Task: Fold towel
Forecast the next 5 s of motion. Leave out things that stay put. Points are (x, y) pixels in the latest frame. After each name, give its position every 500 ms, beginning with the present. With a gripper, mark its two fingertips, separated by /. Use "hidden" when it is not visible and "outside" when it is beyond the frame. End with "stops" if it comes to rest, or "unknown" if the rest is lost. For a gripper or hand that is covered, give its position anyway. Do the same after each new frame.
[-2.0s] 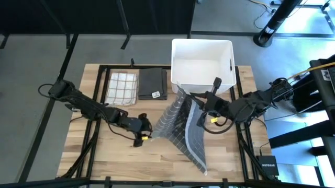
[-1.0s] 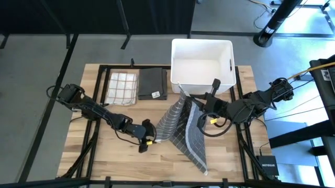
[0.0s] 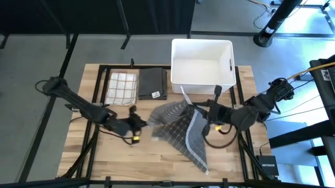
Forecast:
gray checked towel: (182, 127) (172, 117) (168, 104) (172, 88) (164, 77) (161, 61) (160, 102) (168, 130) (170, 137) stops
robot's left gripper: (150, 125)/(150, 125) (134, 100)/(134, 100) (111, 60)/(111, 60) (104, 52)/(104, 52) (96, 33)/(96, 33) (78, 24)/(78, 24) (106, 88)/(106, 88) (123, 135)/(123, 135) (132, 148)/(132, 148) (133, 135)/(133, 135) (132, 136)/(133, 140)
robot's right gripper: (189, 103)/(189, 103) (198, 100)/(198, 100) (216, 73)/(217, 73) (226, 61)/(226, 61) (221, 45)/(221, 44) (223, 27)/(223, 27) (211, 92)/(211, 91) (207, 139)/(207, 139) (199, 150)/(199, 150) (201, 144)/(201, 143) (204, 146)/(207, 140)

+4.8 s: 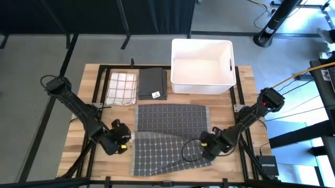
gray checked towel: (172, 138) (173, 138) (173, 140) (173, 142) (172, 145) (171, 149) stops
robot's left gripper: (131, 135)/(132, 137) (138, 115)/(141, 119) (138, 104)/(141, 106) (141, 115)/(143, 118) (147, 130)/(148, 134) (143, 137)/(143, 141) (134, 128)/(135, 132) (141, 109)/(143, 113) (150, 118)/(150, 122) (150, 137)/(149, 141) (155, 137)/(154, 142)
robot's right gripper: (204, 146)/(206, 142) (189, 121)/(192, 116) (195, 107)/(201, 104) (192, 120)/(197, 117) (186, 137)/(189, 131) (185, 137)/(187, 132) (185, 137)/(187, 131) (184, 137)/(187, 131) (184, 138)/(187, 132) (184, 138)/(186, 132) (173, 120)/(177, 114)

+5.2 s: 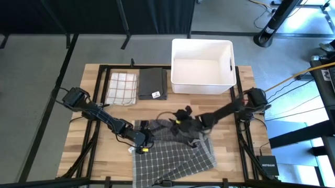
robot's left gripper: (154, 137)/(153, 142) (153, 137)/(152, 141) (154, 129)/(154, 134) (145, 128)/(145, 132) (144, 116)/(145, 120) (149, 113)/(151, 117) (147, 112)/(149, 116) (145, 112)/(147, 115) (149, 128)/(150, 133) (149, 132)/(149, 136) (149, 132)/(149, 136)
robot's right gripper: (169, 119)/(173, 114) (173, 144)/(173, 137) (175, 146)/(176, 140) (175, 146)/(176, 140) (175, 146)/(176, 140) (174, 144)/(175, 137) (177, 138)/(178, 131) (187, 135)/(189, 128) (181, 131)/(182, 125) (170, 130)/(171, 124) (170, 127)/(170, 126)

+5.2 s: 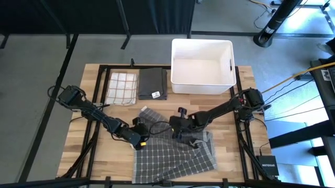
gray checked towel: (171, 148) (173, 139) (175, 134) (175, 133) (173, 136) (172, 140) (171, 142) stops
robot's left gripper: (149, 133)/(149, 137) (148, 131)/(149, 136) (148, 132)/(149, 136) (148, 133)/(149, 137) (149, 138)/(149, 142) (146, 131)/(147, 135) (147, 131)/(147, 135) (142, 132)/(142, 137) (133, 139)/(133, 144) (132, 148)/(132, 152) (131, 142)/(131, 146)
robot's right gripper: (171, 124)/(171, 123) (170, 111)/(170, 111) (172, 100)/(172, 99) (172, 98)/(173, 95) (180, 123)/(181, 116) (190, 141)/(192, 137) (186, 129)/(189, 124) (190, 141)/(191, 135) (188, 152)/(188, 146) stops

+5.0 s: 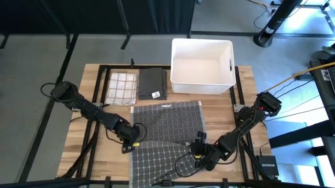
robot's left gripper: (131, 142)/(131, 146) (133, 141)/(133, 145) (132, 142)/(132, 146) (136, 147)/(135, 152) (138, 147)/(138, 149) (136, 145)/(136, 147) (137, 143)/(136, 148) (133, 143)/(133, 147) (133, 141)/(133, 144) (135, 148)/(135, 151) (140, 139)/(140, 140)
robot's right gripper: (188, 152)/(189, 146) (188, 152)/(189, 146) (188, 151)/(189, 145) (188, 151)/(189, 145) (189, 149)/(189, 143) (200, 146)/(201, 140) (196, 140)/(196, 138) (204, 139)/(204, 138) (203, 138)/(203, 138) stops

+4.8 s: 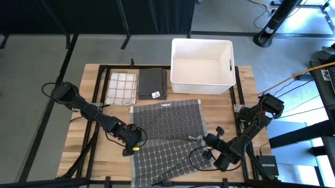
robot's left gripper: (137, 145)/(137, 146) (141, 128)/(141, 128) (138, 124)/(138, 124) (140, 142)/(140, 142) (142, 142)/(142, 143) (142, 142)/(142, 143) (142, 142)/(142, 143) (141, 142)/(141, 143) (141, 143)/(141, 143) (141, 143)/(141, 143) (140, 140)/(140, 140)
robot's right gripper: (202, 138)/(202, 138) (203, 134)/(204, 134) (205, 132)/(205, 132) (206, 135)/(206, 135) (201, 132)/(205, 128) (200, 128)/(203, 124) (199, 129)/(200, 128) (202, 130)/(203, 128) (199, 127)/(202, 123) (198, 128)/(200, 126) (200, 122)/(200, 122)

